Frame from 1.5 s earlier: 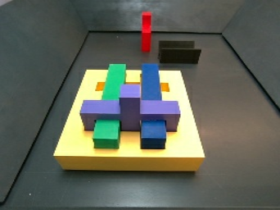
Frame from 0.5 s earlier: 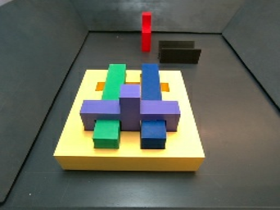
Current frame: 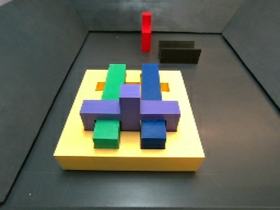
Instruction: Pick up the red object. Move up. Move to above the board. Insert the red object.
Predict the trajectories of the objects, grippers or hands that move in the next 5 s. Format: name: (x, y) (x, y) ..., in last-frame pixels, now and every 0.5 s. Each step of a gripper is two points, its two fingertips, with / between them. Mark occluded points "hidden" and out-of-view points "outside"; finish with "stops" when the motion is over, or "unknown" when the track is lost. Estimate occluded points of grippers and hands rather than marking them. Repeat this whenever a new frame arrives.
robot gripper: outside outside outside (145, 0)/(147, 10) (145, 2)/(149, 12) (146, 12)/(150, 22) (146, 17)/(149, 27) (146, 17)/(148, 26) (146, 18)/(147, 25) (147, 16)/(147, 21) (144, 14)/(144, 20)

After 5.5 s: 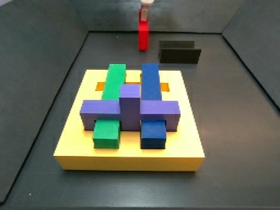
red three-pronged block: (143, 28) (145, 9) hidden hidden hidden (159, 0) (146, 0) (133, 0) (139, 2) (138, 28) (134, 41)
robot gripper: (143, 15)/(144, 21) outside outside outside outside outside outside outside outside (124, 21)/(148, 21) (121, 28)/(145, 28)

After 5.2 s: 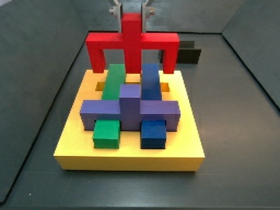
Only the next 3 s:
red three-pronged block: (133, 45) (131, 53) (130, 62) (130, 65) (130, 66) (131, 70) (133, 76)
robot gripper: (120, 32)/(144, 32) (119, 42)/(142, 41) (119, 51)/(140, 50) (118, 54)/(140, 54) (118, 55)/(139, 55) (121, 60)/(142, 60) (123, 68)/(143, 68)

